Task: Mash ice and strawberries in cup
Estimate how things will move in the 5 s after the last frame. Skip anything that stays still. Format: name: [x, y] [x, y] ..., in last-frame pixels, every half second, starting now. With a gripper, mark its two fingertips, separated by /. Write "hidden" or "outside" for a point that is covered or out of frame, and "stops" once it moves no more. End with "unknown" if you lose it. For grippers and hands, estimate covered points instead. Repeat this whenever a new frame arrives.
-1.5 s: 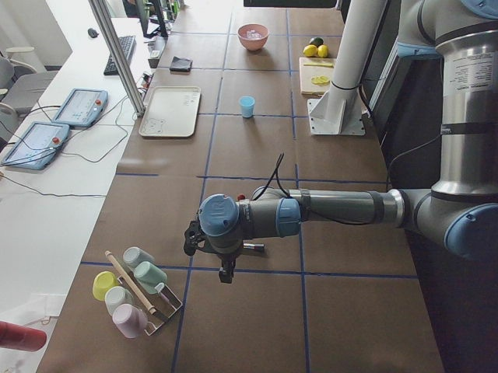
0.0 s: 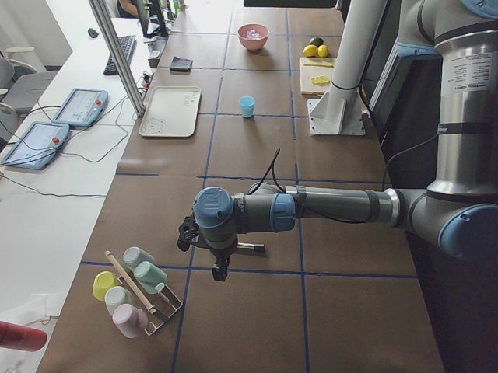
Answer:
robot's left gripper: [225, 274]/[231, 245] [216, 268]/[223, 240] [211, 264]/[219, 236] [213, 265]/[221, 237] [213, 264]/[221, 236] [212, 264]/[220, 235] [212, 264]/[220, 235] [212, 264]/[220, 235] [211, 263]/[220, 235] stops
robot's right gripper: [247, 1]/outside outside [242, 7]/[244, 3] [250, 17]/[252, 13] [256, 28]/[257, 22] [256, 34]/[257, 28] [256, 38]/[257, 32] [257, 40]/[258, 35] [258, 40]/[258, 37] [256, 32]/[256, 31] [250, 27]/[250, 25]

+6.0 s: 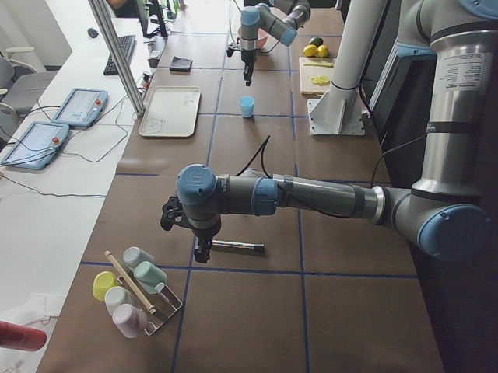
robot's right gripper: [247, 87]/[248, 85] [250, 99]/[251, 96] [248, 99]/[249, 97] [245, 99]/[246, 96] [244, 99]/[246, 95] [243, 100]/[246, 92] [240, 97]/[243, 89] [234, 81]/[238, 72] [232, 52]/[234, 44] [239, 25]/[239, 17] [245, 22]/[244, 14]

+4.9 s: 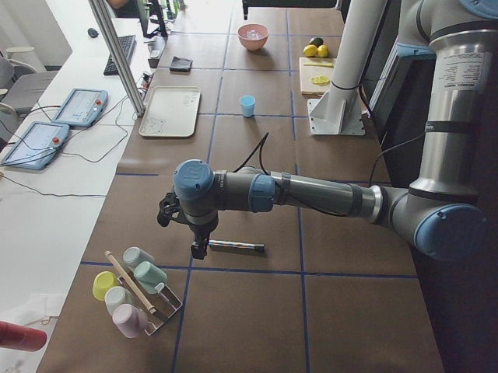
robot's right gripper: [245, 21]/[244, 14] [245, 27]/[245, 20] [251, 33]/[250, 25] [252, 35]/[252, 27] [253, 36]/[252, 29] [253, 36]/[253, 32] [254, 27]/[254, 26] [251, 20]/[251, 18] [236, 31]/[236, 29] [237, 64]/[238, 62] [242, 87]/[244, 85]

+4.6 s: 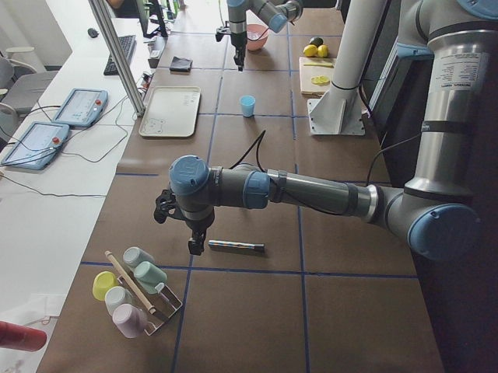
robot's right gripper: [240, 71]/[241, 69] [242, 90]/[243, 87] [243, 94]/[244, 91] [244, 95]/[245, 93] [245, 96]/[246, 93] [244, 97]/[246, 92] [243, 97]/[245, 90] [241, 96]/[245, 86] [236, 71]/[240, 62] [240, 39]/[241, 30] [246, 30]/[246, 22]

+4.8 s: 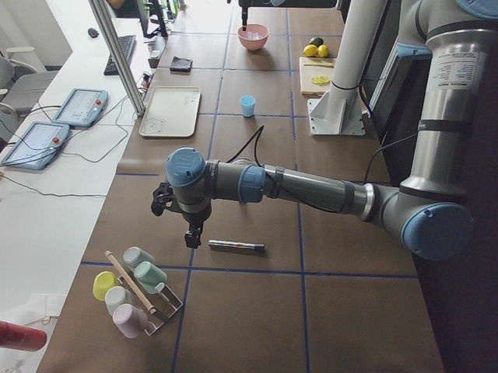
robot's right gripper: [244, 31]/[244, 23] [247, 31]/[247, 23] [250, 33]/[249, 25] [249, 36]/[248, 27] [249, 37]/[248, 29] [249, 38]/[249, 31] [250, 38]/[249, 33] [246, 31]/[246, 30] [242, 23]/[242, 21] [237, 51]/[238, 49] [244, 83]/[245, 81]

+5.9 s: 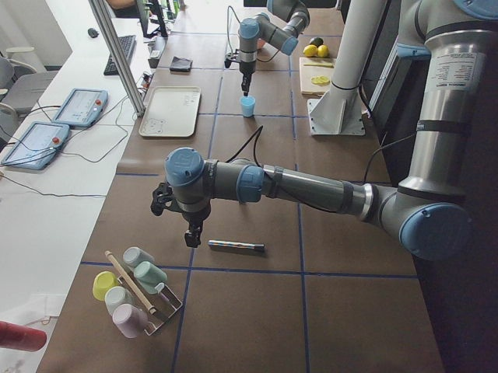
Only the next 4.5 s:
robot's left gripper: [198, 243]/[206, 216] [198, 243]/[206, 216] [198, 243]/[206, 216] [198, 243]/[206, 216] [199, 240]/[207, 214] [212, 209]/[216, 186] [231, 191]/[231, 171] [236, 195]/[235, 176] [238, 201]/[238, 182] [241, 206]/[241, 188]
robot's right gripper: [245, 96]/[246, 93] [245, 96]/[245, 94] [244, 97]/[246, 94] [243, 98]/[247, 88] [243, 98]/[247, 87] [240, 91]/[244, 82] [235, 82]/[239, 73] [236, 67]/[238, 58] [232, 43]/[232, 35] [229, 25]/[228, 17]

